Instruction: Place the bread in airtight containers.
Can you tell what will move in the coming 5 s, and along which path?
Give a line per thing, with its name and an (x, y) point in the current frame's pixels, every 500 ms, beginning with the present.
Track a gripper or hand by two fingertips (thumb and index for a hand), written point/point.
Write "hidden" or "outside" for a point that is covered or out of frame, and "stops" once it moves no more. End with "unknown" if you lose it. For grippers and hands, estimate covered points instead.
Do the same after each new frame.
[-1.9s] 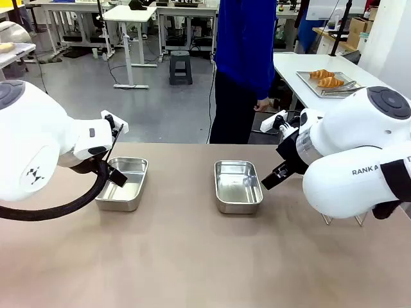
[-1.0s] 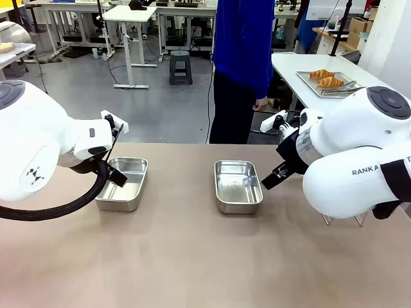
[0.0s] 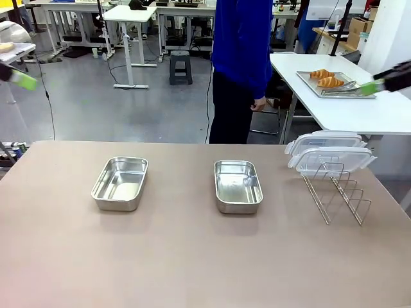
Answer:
metal baking tray: (335, 85) (335, 85) (335, 85) (335, 85) (335, 85) (335, 85) (331, 84) (314, 78) (288, 73) (247, 71) (200, 80)
golden croissant: (330, 82) (330, 82) (330, 82) (330, 82) (330, 82) (330, 82) (326, 81) (308, 75) (281, 68) (241, 65) (196, 74)
golden croissant: (322, 74) (322, 74) (322, 74) (322, 74) (322, 74) (322, 74) (319, 73) (307, 68) (292, 65) (269, 67) (229, 78)
metal tongs: (345, 90) (345, 90) (345, 90) (345, 90) (345, 90) (345, 90) (341, 89) (319, 84) (278, 75) (221, 67) (172, 74)
hand on the left: (264, 107)/(256, 111) (264, 107)/(256, 111) (265, 107)/(257, 111) (265, 107)/(258, 111) (269, 104)/(262, 109) (294, 92)/(289, 98) (336, 90)/(332, 97) (307, 85)/(304, 92) (264, 74)/(260, 81) (204, 62)/(198, 69) (156, 67)/(149, 72)
hand on the right: outside outside outside outside outside outside outside outside (290, 59)/(289, 62) (277, 61)/(283, 65) (243, 73)/(248, 78)
robot's left gripper: (32, 87)/(22, 78) outside outside outside stops
robot's right gripper: (376, 82)/(365, 91) outside outside outside stops

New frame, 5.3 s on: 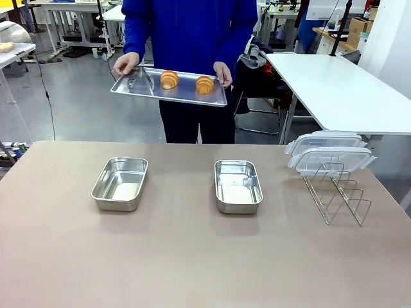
metal baking tray: (171, 86) (169, 89) (167, 92) (184, 91) (186, 89) (189, 88) (189, 88) (190, 88) stops
golden croissant: (169, 80) (167, 82) (166, 85) (180, 84) (183, 82) (186, 81) (186, 81) (186, 82) stops
golden croissant: (204, 85) (204, 87) (203, 89) (218, 87) (221, 85) (223, 83) stops
metal tongs: (141, 78) (137, 81) (134, 84) (149, 84) (153, 83) (156, 82) (157, 82) (158, 83) stops
hand on the left: (127, 71)/(119, 75) (124, 74)/(117, 78) (122, 78)/(115, 81) (135, 79)/(128, 83) (138, 78)/(131, 82) (141, 77)/(133, 81) (140, 77)/(133, 81) (141, 77)/(134, 82) stops
hand on the right: (222, 81)/(226, 87) (222, 83)/(227, 89) (223, 84)/(228, 91) (238, 83)/(242, 90) (241, 81)/(245, 89) (243, 81)/(246, 87) stops
robot's left gripper: outside outside outside (12, 75)/(4, 69) (54, 79)/(24, 74) (53, 105)/(19, 101) (49, 98)/(15, 94) (78, 114)/(46, 113) (102, 140)/(72, 140) (115, 161)/(86, 160) (118, 175)/(91, 174)
robot's right gripper: outside outside outside (386, 80)/(386, 88) (326, 93)/(305, 102) (315, 123)/(288, 131) (316, 118)/(289, 126) (290, 142)/(260, 145) (280, 159)/(250, 159) (276, 170)/(246, 171) (271, 184)/(242, 184)

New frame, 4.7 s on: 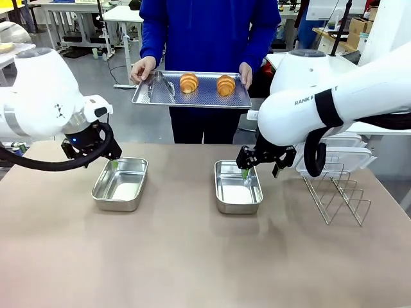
stainless steel container: (120, 184) (120, 184) (120, 184) (120, 184) (117, 184) (115, 164) (110, 150) (109, 145) stops
stainless steel container: (238, 187) (238, 187) (238, 187) (239, 187) (241, 187) (245, 168) (256, 153) (261, 148) stops
golden croissant: (189, 83) (189, 83) (189, 83) (191, 84) (190, 84) (190, 84) (189, 83) (190, 84) (188, 84) (173, 94) (151, 111)
metal tongs: (161, 84) (161, 84) (162, 84) (163, 85) (162, 85) (162, 85) (161, 85) (162, 85) (161, 79) (152, 81) (140, 91)
hand on the left: (143, 78)/(136, 83) (143, 78)/(136, 83) (145, 78)/(137, 83) (146, 79)/(138, 84) (145, 80)/(138, 84) (145, 79)/(138, 84) (144, 78)/(137, 83) (148, 73)/(137, 81) (161, 70)/(145, 76) (159, 74)/(142, 78) (148, 80)/(130, 86)
robot's left gripper: (117, 167)/(90, 166) (119, 177)/(91, 176) (114, 182)/(95, 181) (105, 185)/(104, 185) (105, 184)/(104, 184) (105, 172)/(104, 172) (96, 147)/(95, 147) stops
robot's right gripper: (273, 177)/(244, 177) (270, 188)/(242, 188) (263, 192)/(257, 192) (261, 192)/(259, 192) (260, 192)/(259, 192) (261, 179)/(259, 179) (280, 152)/(278, 152) stops

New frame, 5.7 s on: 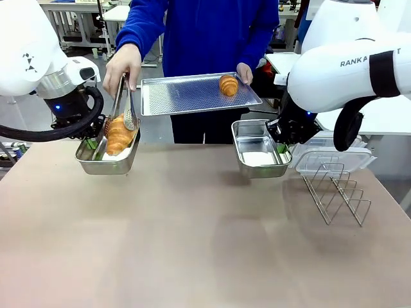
stainless steel container: (109, 145) (109, 145) (109, 145) (108, 147) (106, 158) (112, 173) (115, 180) stops
metal baking tray: (196, 94) (196, 94) (193, 94) (182, 92) (165, 88) (166, 86) (172, 85) (179, 87) (184, 90) (184, 94) (192, 95)
golden croissant: (119, 135) (118, 141) (118, 146) (117, 148) (115, 158) (120, 173) (122, 181) stops
golden croissant: (228, 85) (228, 86) (226, 86) (215, 86) (199, 84) (201, 83) (206, 82) (214, 83) (219, 84) (217, 85) (226, 87)
metal tongs: (122, 105) (136, 86) (148, 75) (146, 88) (127, 82) (129, 81) (134, 79) (152, 73) (177, 67) (208, 69) (216, 73)
hand on the left: (133, 89)/(114, 96) (145, 75)/(125, 82) (155, 68)/(136, 73) (149, 80)/(133, 86) (123, 72)/(108, 81) (124, 71)/(108, 80) (133, 71)/(115, 80) (155, 67)/(138, 77) (180, 62)/(166, 73) (204, 58)/(194, 70) (209, 57)/(200, 70)
hand on the right: (245, 81)/(249, 85) (245, 82)/(249, 85) (244, 83)/(247, 86) (232, 83)/(236, 87) (218, 83)/(222, 87) (220, 81)/(224, 85) (225, 80)/(229, 84) (232, 81)/(236, 85) (237, 83)/(241, 86) (235, 83)/(239, 86) (242, 82)/(246, 86)
robot's left gripper: (96, 147)/(95, 147) (96, 147)/(95, 147) (96, 147)/(95, 148) (96, 148)/(95, 148) (92, 162)/(91, 163) (99, 177)/(98, 177) (105, 183)/(99, 183) (112, 177)/(88, 177) (101, 144)/(78, 142) (48, 138)/(42, 122) (24, 149)/(29, 121)

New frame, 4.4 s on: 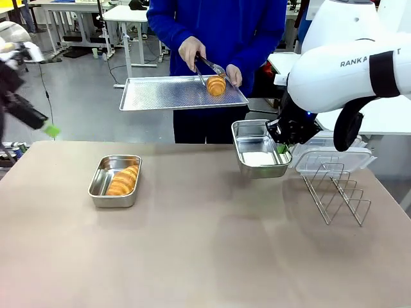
stainless steel container: (261, 149) (261, 149) (261, 149) (261, 149) (257, 152) (249, 160) (241, 167) (236, 174) (236, 178) stops
metal baking tray: (182, 93) (189, 96) (200, 93) (203, 94) (197, 93) (188, 90) (179, 87) (198, 79) (258, 62) (282, 54) (297, 54)
golden croissant: (216, 85) (220, 84) (245, 114) (253, 148) (248, 154) (240, 161) (233, 169) (228, 175) (228, 178) stops
metal tongs: (207, 69) (211, 72) (233, 92) (224, 103) (184, 80) (166, 81) (148, 82) (169, 77) (250, 63) (276, 58) hidden
hand on the left: (204, 58)/(193, 70) (204, 57)/(196, 69) (226, 71)/(215, 86) (219, 84)/(206, 98) (183, 70)/(168, 81) (166, 72)/(151, 82) (149, 74)/(133, 83) (167, 73)/(153, 81) (238, 66)/(230, 74) (274, 55)/(269, 64) (289, 50)/(284, 58)
hand on the right: (234, 83)/(238, 86) (240, 83)/(244, 87) (247, 80)/(251, 84) (249, 82)/(253, 85) (245, 81)/(249, 85) (237, 80)/(241, 83) (229, 78)/(233, 82) (235, 68)/(237, 72) (264, 47)/(259, 50) (270, 40)/(265, 42) (272, 40)/(268, 42)
robot's left gripper: (61, 136)/(50, 123) (24, 148)/(28, 121) stops
robot's right gripper: (282, 153)/(280, 153) (282, 153)/(280, 153) (282, 153)/(280, 153) (282, 153)/(280, 153) (282, 153)/(280, 153) (276, 159)/(274, 159) (257, 174)/(256, 174) (254, 180)/(253, 180) (257, 184)/(250, 183) (261, 173)/(246, 171) (271, 125)/(245, 120)

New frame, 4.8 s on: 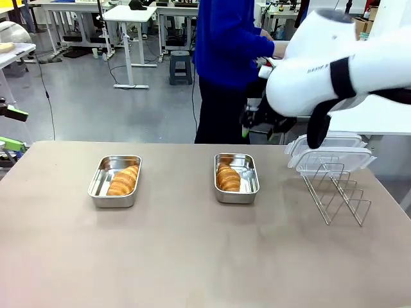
metal baking tray: (297, 54) hidden hidden hidden (332, 80) stops
hand on the left: (289, 50)/(284, 58) outside outside outside (319, 85)/(314, 91) (288, 90)/(284, 94) (284, 97)/(277, 102) (281, 102)/(274, 107) (258, 112)/(253, 117) (224, 100)/(220, 106) (196, 98)/(193, 105)
hand on the right: (272, 40)/(268, 42) outside outside outside outside outside outside outside outside (265, 98)/(266, 101) (257, 99)/(257, 103)
robot's right gripper: (269, 144)/(242, 139) (278, 101)/(254, 97) (319, 120)/(312, 128) (323, 126)/(319, 137) (328, 127)/(324, 138) (328, 127)/(324, 138) (327, 128)/(324, 143) (333, 122)/(335, 149) (340, 131)/(344, 159) (338, 138)/(341, 163) (333, 143)/(337, 163)

